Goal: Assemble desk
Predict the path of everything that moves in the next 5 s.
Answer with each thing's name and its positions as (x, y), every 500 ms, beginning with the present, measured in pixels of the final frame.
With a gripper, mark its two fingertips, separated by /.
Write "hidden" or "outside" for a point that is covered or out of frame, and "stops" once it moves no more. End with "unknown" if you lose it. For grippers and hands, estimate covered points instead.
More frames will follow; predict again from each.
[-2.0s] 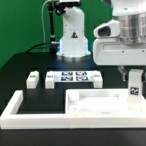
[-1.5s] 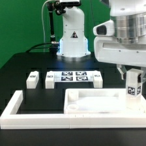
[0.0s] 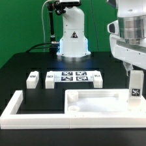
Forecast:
white desk top: (106, 103) (106, 103) (106, 103) (106, 102) (106, 100) (105, 101) (103, 102) stops
gripper: (134, 77)/outside (124, 81)/outside (131, 81)/(142, 83) (131, 81)/(138, 84) (136, 81)/(136, 85) (136, 79)/(136, 88) (141, 56)/(143, 64) (141, 56)/(144, 64) (131, 45)/(142, 47) (126, 52)/(145, 52) (118, 64)/(140, 64)

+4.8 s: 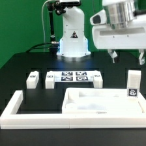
white desk leg: (98, 79) (98, 79) (98, 79) (98, 79) (98, 79) (98, 79) (98, 79) (98, 79) (98, 79) (98, 69) (94, 60)
gripper: (119, 63)/(140, 64) (113, 68)/(135, 66) (104, 76)/(125, 74) (94, 76)/(114, 74) (92, 78)/(111, 78) (92, 80)/(111, 80) (91, 83)/(109, 83) (95, 83)/(104, 83) (95, 83)/(104, 83) (94, 68)/(103, 68) (94, 67)/(103, 67)

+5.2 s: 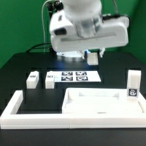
white desk leg: (93, 58) (82, 63) (77, 63) (70, 69) (65, 75) (67, 81) (72, 84) (70, 81) (71, 82) (71, 85) (71, 87)
gripper: (89, 59)/(99, 58) (76, 59)/(87, 58) (68, 47)/(80, 45) (63, 52)/(75, 51) (58, 55)/(70, 55) (56, 60)/(68, 60) (68, 65)/(80, 65) (66, 64)/(78, 64) (63, 62)/(75, 62) (67, 68)/(78, 67) (65, 70)/(77, 70)

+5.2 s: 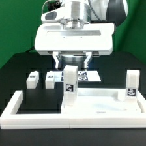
white desk leg: (132, 91) (132, 91) (132, 91) (132, 91) (133, 90) (135, 90) stops
white desk leg: (70, 87) (70, 87) (70, 87) (70, 87) (71, 87) (72, 88) (73, 88) (74, 88) (75, 88) (73, 88) (72, 88)
gripper: (64, 70)/(78, 70) (58, 70)/(84, 70) (62, 70)/(87, 69) (59, 74)/(83, 72) (63, 72)/(79, 71) (68, 72)/(77, 72) (79, 72)/(80, 74) (77, 72)/(83, 75) (71, 74)/(89, 75) (70, 78)/(94, 78) (73, 77)/(83, 78)

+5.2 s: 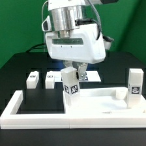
white desk leg: (71, 88) (73, 88) (71, 89) (71, 89) (72, 89) (72, 89) (74, 89) stops
gripper: (72, 77)/(80, 78) (80, 77)/(81, 80) (76, 77)/(85, 81) (67, 78)/(86, 79) (61, 80)/(83, 80) (66, 80)/(75, 81) (71, 79)/(72, 82) (74, 79)/(73, 83) (72, 79)/(89, 82) (65, 80)/(89, 79) (70, 80)/(80, 81)

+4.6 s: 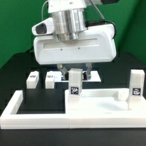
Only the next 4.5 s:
gripper: (67, 80)/(87, 80) (70, 80)/(78, 81) (77, 80)/(77, 83) (70, 80)/(83, 83) (64, 82)/(87, 82) (69, 82)/(87, 82) (69, 82)/(79, 83) (74, 81)/(76, 84) (72, 80)/(79, 85) (68, 81)/(88, 82)

